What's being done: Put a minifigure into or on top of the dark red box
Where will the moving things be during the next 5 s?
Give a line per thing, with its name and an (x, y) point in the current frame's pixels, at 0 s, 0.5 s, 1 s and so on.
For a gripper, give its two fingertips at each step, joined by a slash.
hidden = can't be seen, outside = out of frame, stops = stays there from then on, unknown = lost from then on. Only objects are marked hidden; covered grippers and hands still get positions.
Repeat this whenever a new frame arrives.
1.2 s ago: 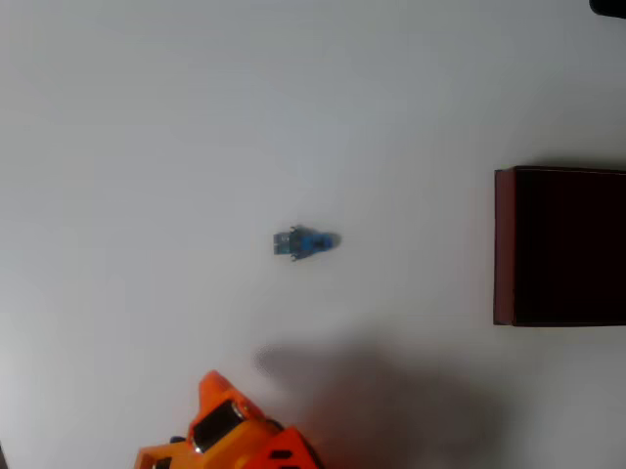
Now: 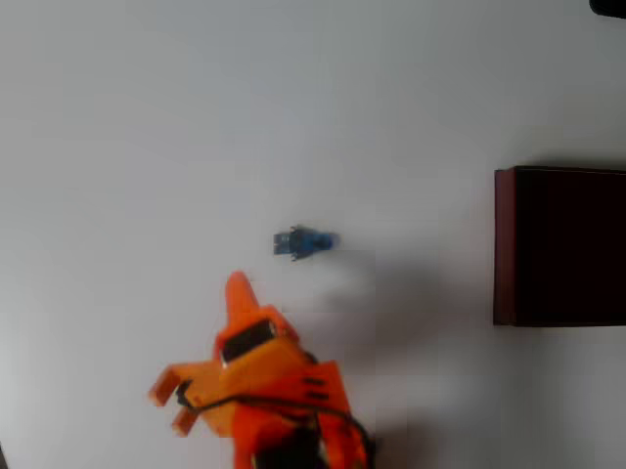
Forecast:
blue minifigure: (303, 242) hidden hidden hidden (198, 258) (198, 258) (198, 258) hidden hidden hidden hidden
gripper: (268, 316)/(244, 282) (305, 275)/(286, 235) (312, 270)/(302, 224) (312, 258)/(310, 241) (304, 253)/(298, 228) (174, 277)/(139, 251) (189, 277)/(133, 242) (225, 269)/(164, 237) (232, 273)/(175, 243) (231, 258)/(195, 239) (231, 261)/(214, 251)

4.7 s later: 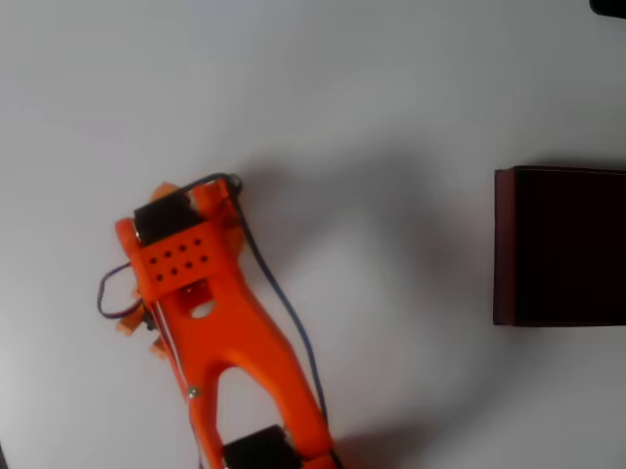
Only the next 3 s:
gripper: (231, 259)/(205, 245) (231, 262)/(222, 257) (268, 247)/(262, 240) (525, 297)/(532, 290) (590, 264)/(615, 247) (431, 220)/(431, 219) (256, 335)/(256, 335)

